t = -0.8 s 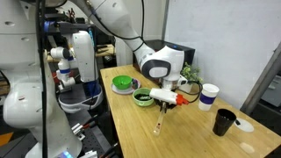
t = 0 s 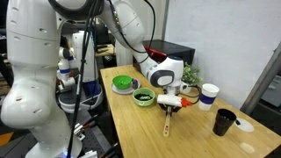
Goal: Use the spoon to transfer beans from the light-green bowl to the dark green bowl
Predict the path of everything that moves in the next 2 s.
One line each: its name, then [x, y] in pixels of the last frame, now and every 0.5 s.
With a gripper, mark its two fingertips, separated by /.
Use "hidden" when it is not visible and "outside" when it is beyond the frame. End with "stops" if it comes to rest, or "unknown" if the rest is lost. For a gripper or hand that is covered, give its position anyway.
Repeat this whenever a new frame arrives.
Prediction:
gripper: [171, 116]/[167, 115] [175, 115]/[168, 115] [170, 100]/[157, 103] [160, 83]/[148, 89] [142, 68]/[132, 76]

